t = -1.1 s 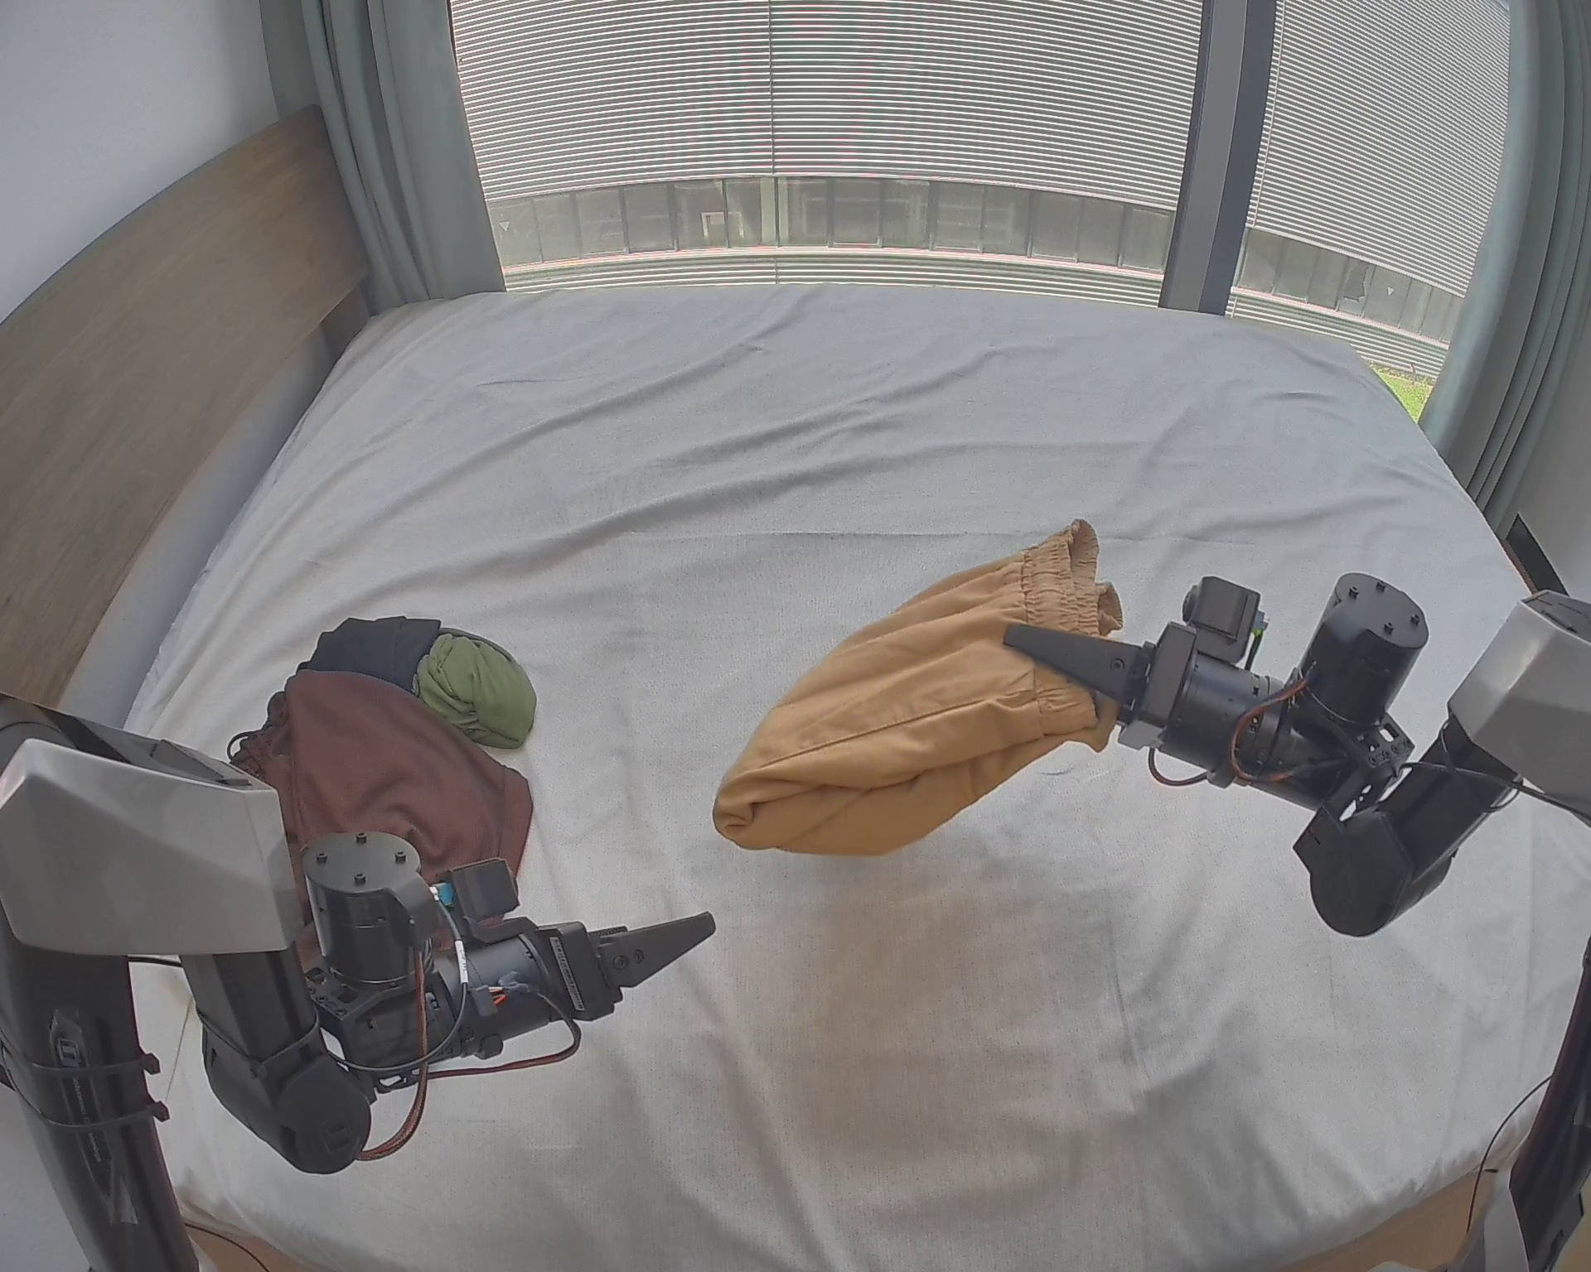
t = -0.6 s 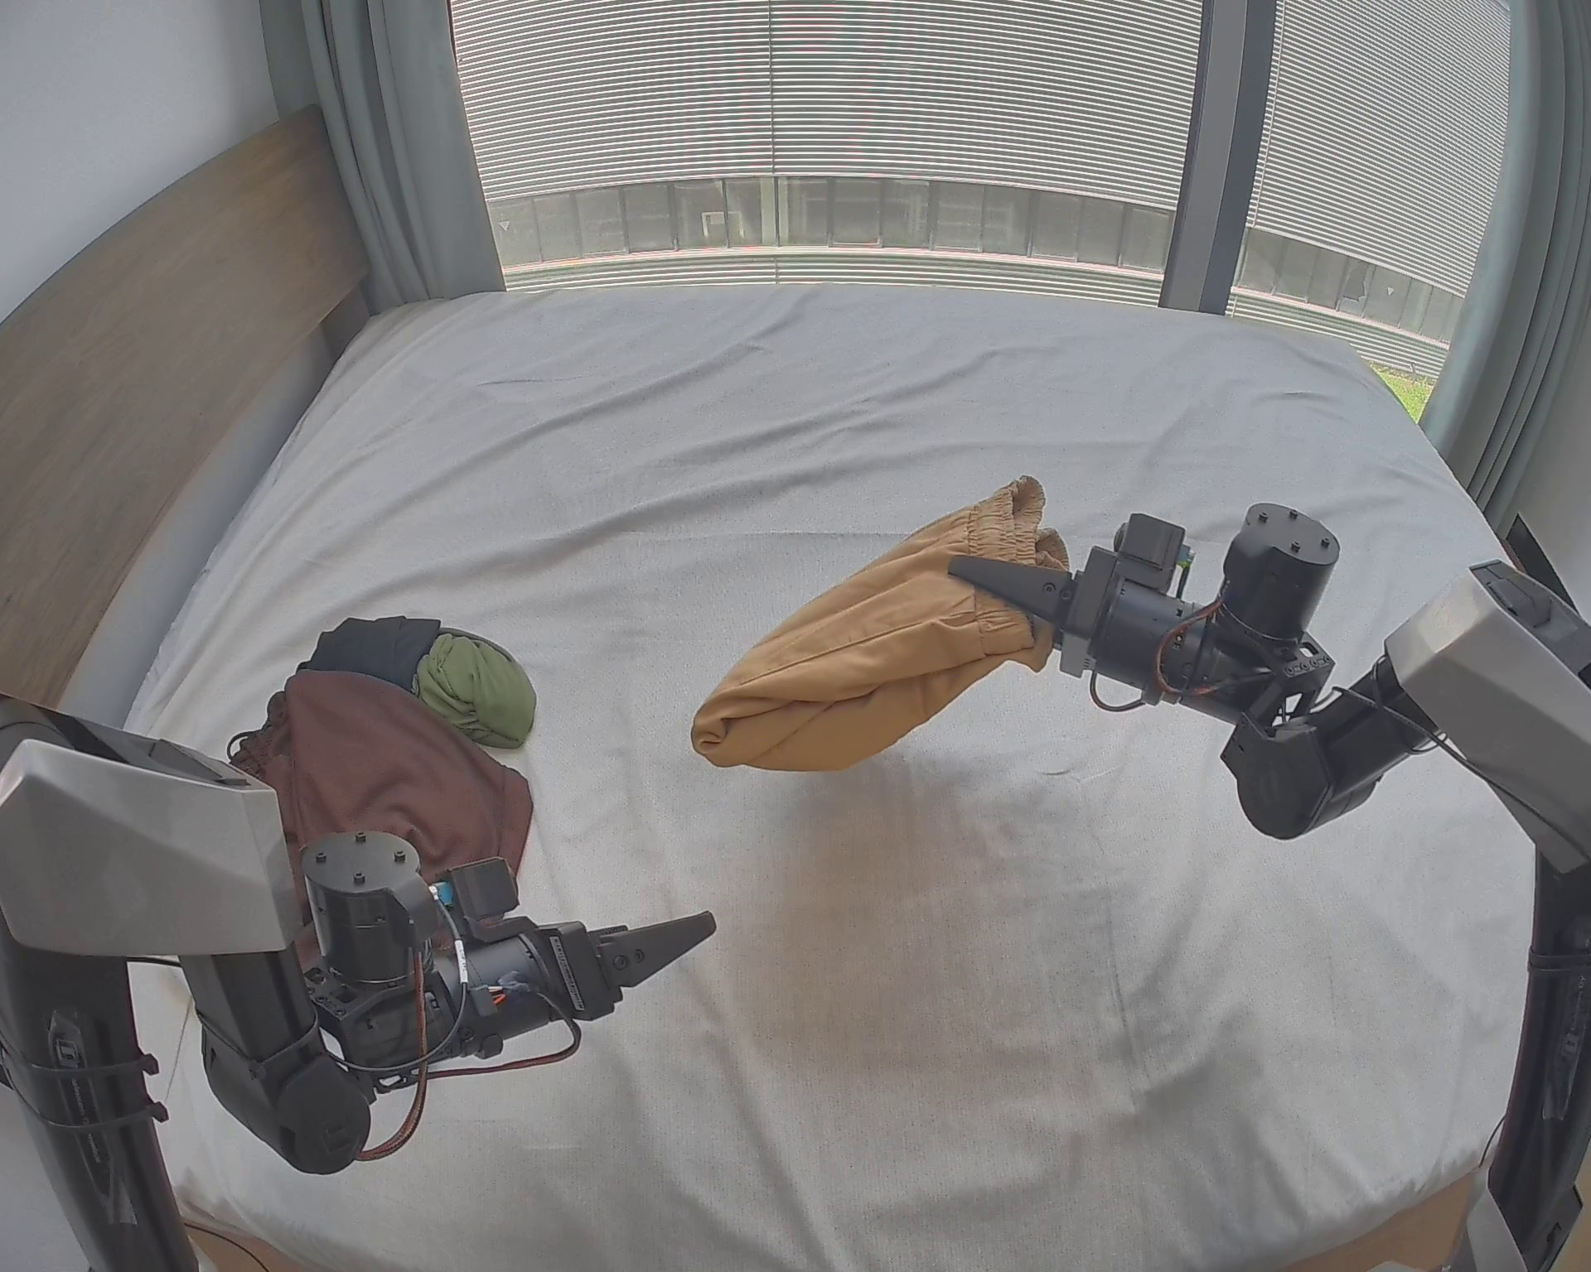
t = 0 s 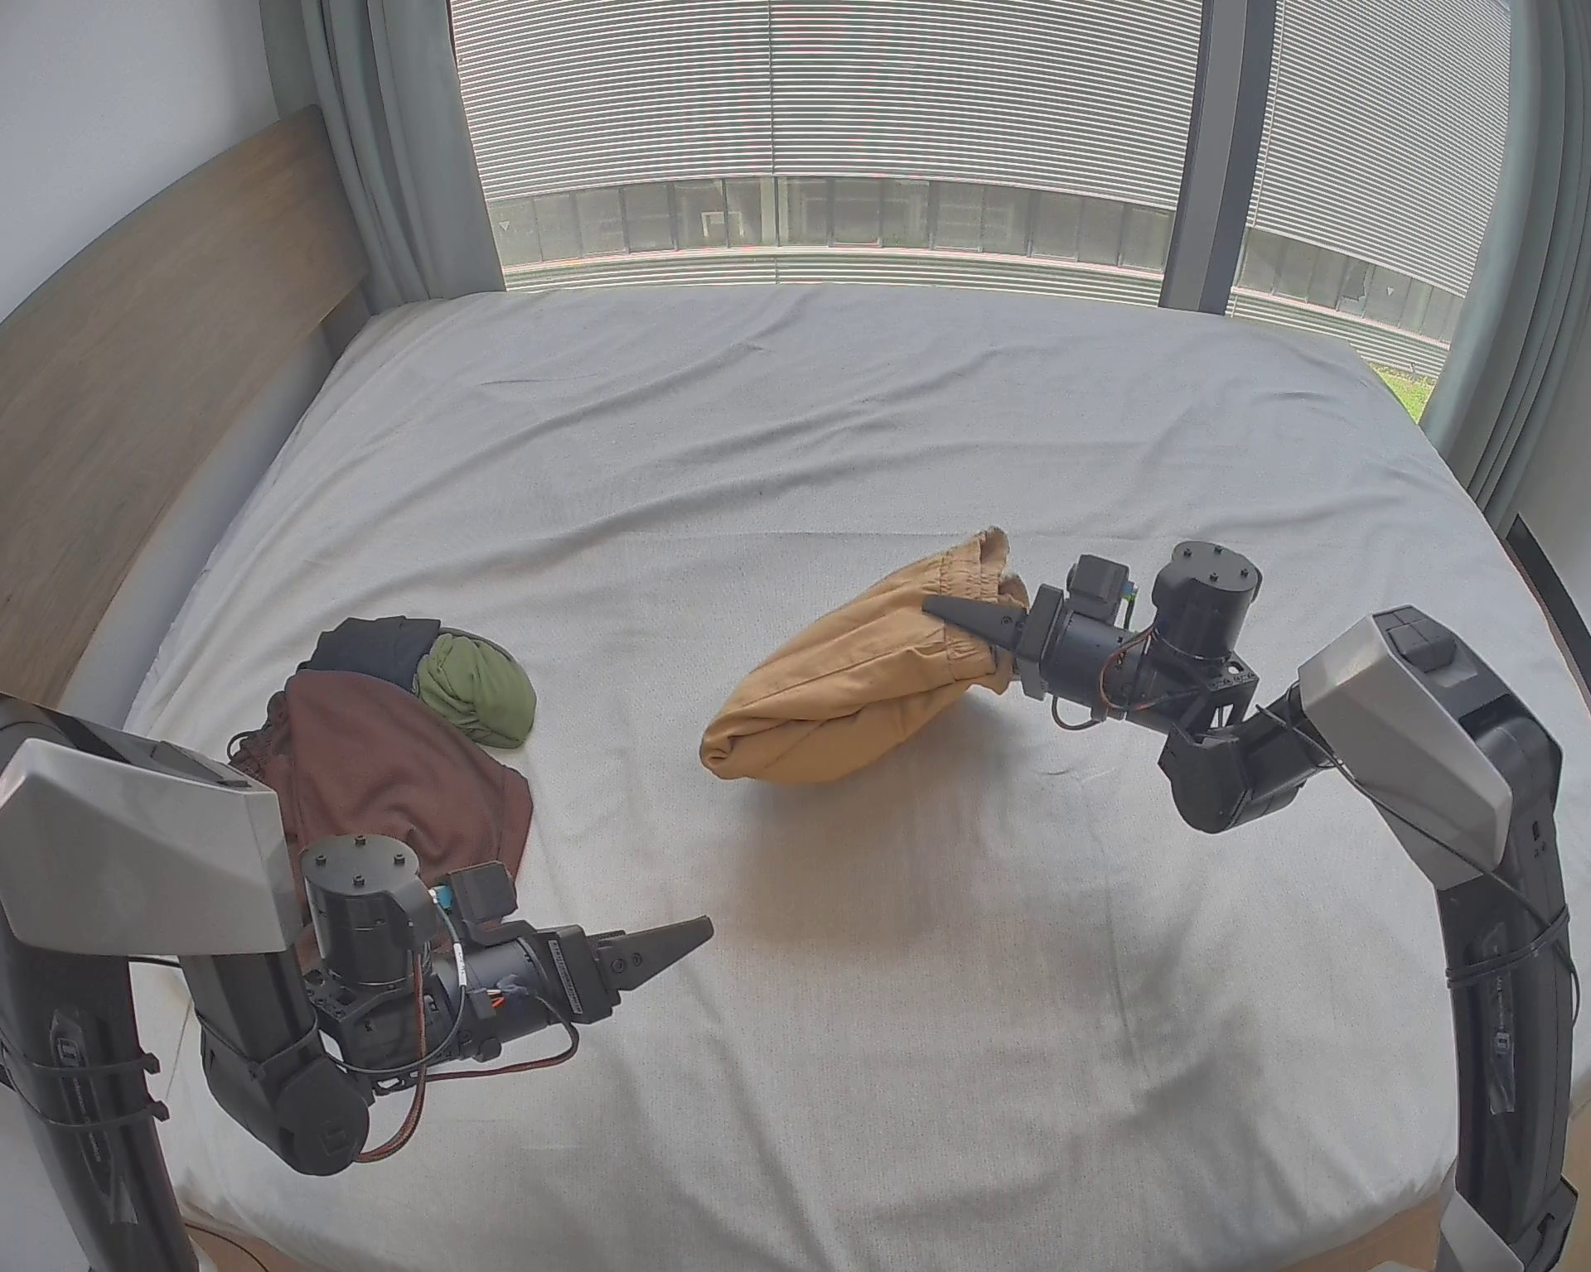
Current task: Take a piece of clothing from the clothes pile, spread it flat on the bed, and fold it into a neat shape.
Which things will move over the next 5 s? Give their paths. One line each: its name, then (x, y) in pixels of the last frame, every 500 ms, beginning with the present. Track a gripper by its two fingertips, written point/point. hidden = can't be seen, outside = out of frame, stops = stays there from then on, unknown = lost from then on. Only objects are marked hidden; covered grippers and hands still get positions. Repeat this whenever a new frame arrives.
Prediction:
tan shorts: (865, 668) (900, 750) (907, 765) stops
robot's left gripper: (623, 933)/(704, 925) (623, 936)/(705, 928) (623, 938)/(705, 930) (624, 937)/(706, 929) (624, 933)/(705, 925) (625, 933)/(707, 924) (613, 854)/(687, 832) (482, 755)/(530, 750) (303, 860)/(310, 902) (177, 1064)/(202, 1168) (81, 1052)/(178, 1134)
robot's right gripper: (930, 596)/(935, 606) (988, 726)/(994, 735) (991, 781)/(1000, 791) (1064, 692)/(1088, 728) (990, 636)/(1017, 670) (982, 711)/(1014, 740) (1034, 669)/(1063, 703) (1242, 605)/(1239, 633) (1506, 813)/(1461, 770) (1522, 1083)/(1539, 974) (1548, 1045)/outside

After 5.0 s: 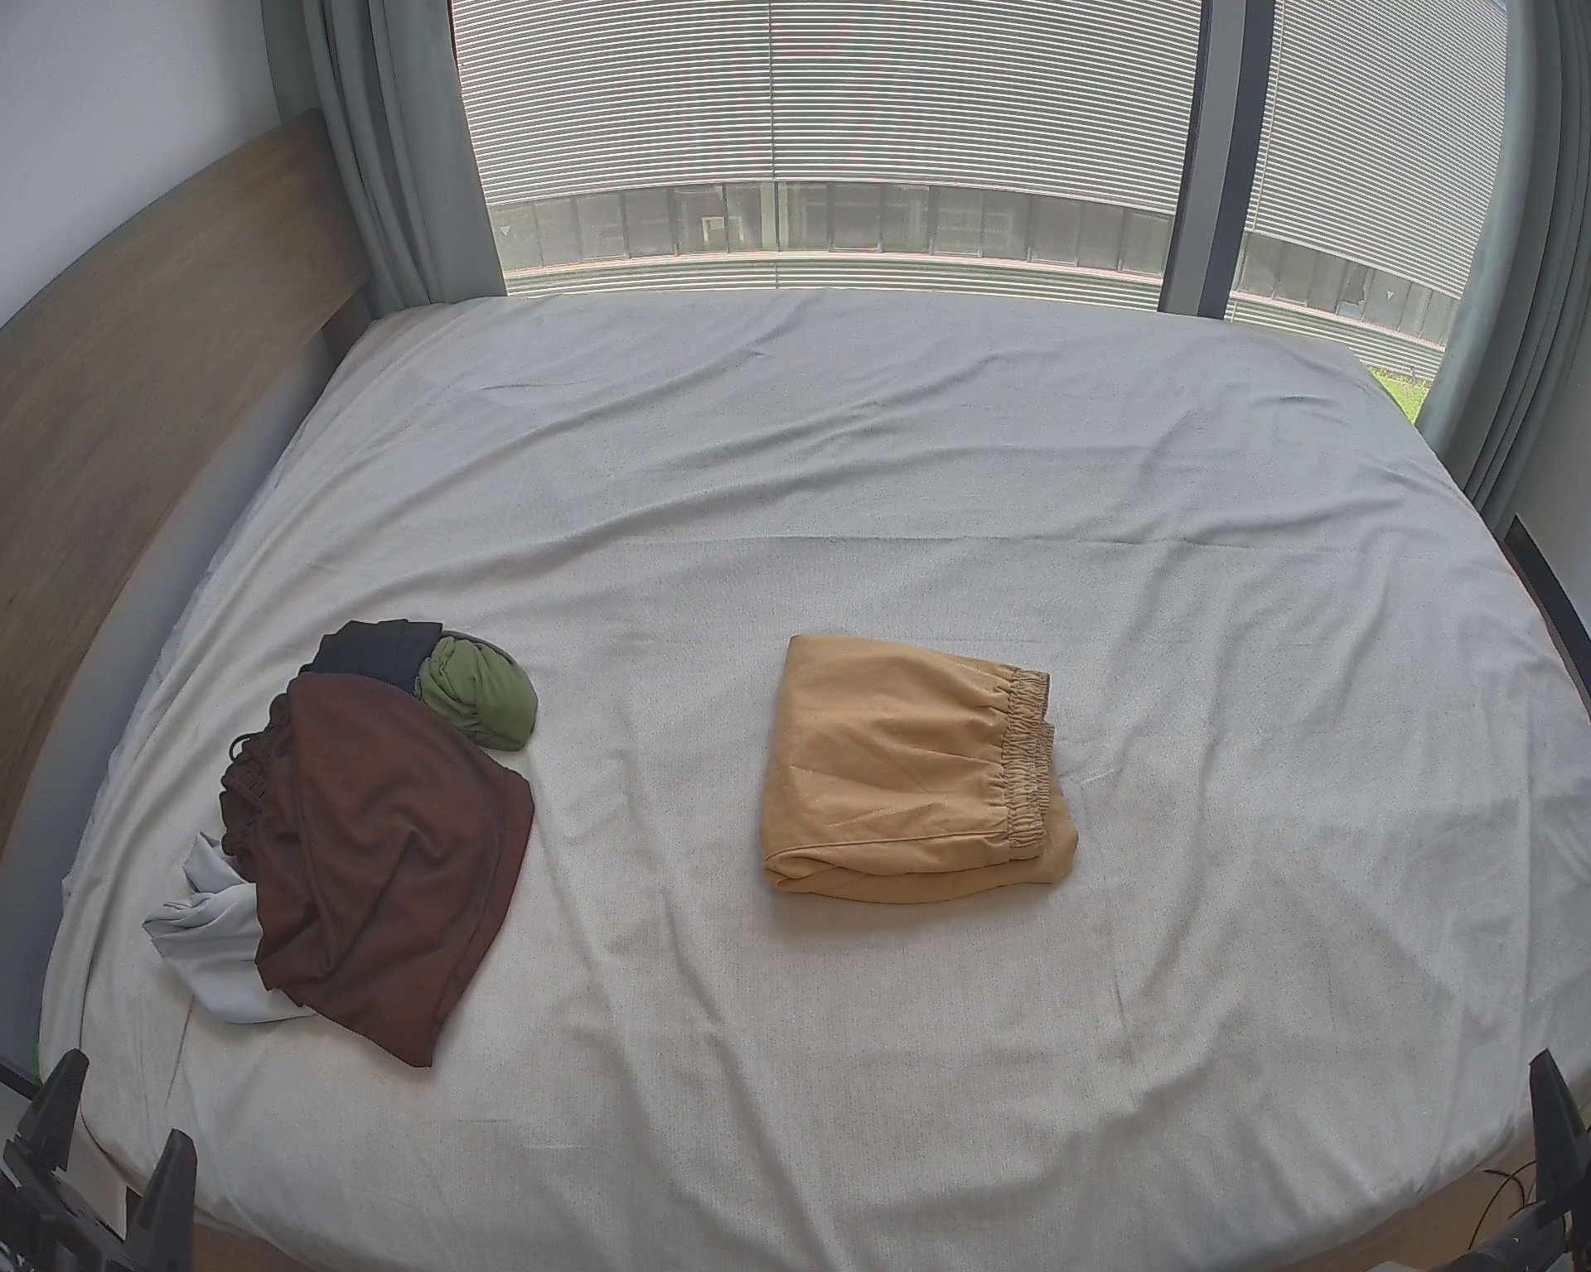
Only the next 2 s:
robot's right gripper: (1548, 1045)/outside (1533, 1029)/outside (1530, 1031)/outside (1515, 1050)/outside (1499, 1063)/(1584, 1001)

